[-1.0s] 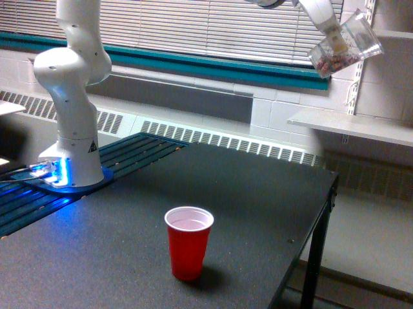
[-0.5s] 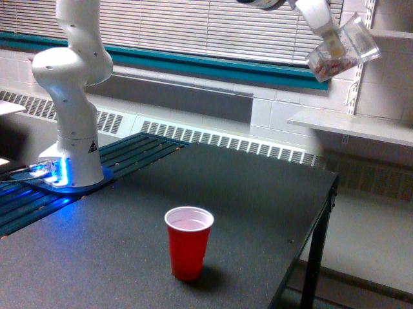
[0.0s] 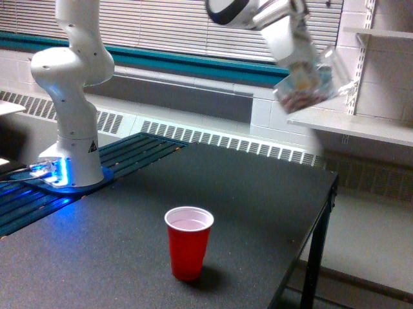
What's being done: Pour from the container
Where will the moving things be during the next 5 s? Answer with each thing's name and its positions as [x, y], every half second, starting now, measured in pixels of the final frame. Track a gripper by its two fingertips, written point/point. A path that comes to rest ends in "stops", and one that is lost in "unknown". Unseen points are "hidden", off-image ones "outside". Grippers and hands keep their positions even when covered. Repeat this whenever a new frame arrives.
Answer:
clear plastic beaker: [314, 82] [254, 128] [216, 149] [184, 167] [167, 179] [158, 187] [159, 189] [161, 189] [165, 188] [164, 188] [161, 189]
red and white beads: [301, 100] [240, 144] [202, 162] [169, 178] [154, 188] [147, 195] [148, 197] [151, 197] [155, 196] [168, 200] hidden
red plastic cup: [188, 242] [188, 242] [188, 242] [188, 242] [188, 242] [188, 242] [188, 242] [188, 242] [188, 242] [188, 242] [197, 244]
gripper: [312, 91]/[313, 90] [253, 136]/[255, 136] [211, 164]/[213, 164] [180, 174]/[182, 174] [159, 188]/[161, 188] [158, 191]/[159, 191] [157, 194]/[159, 194] [161, 193]/[162, 193] [164, 193]/[165, 193] [165, 191]/[165, 191] [160, 191]/[161, 192]

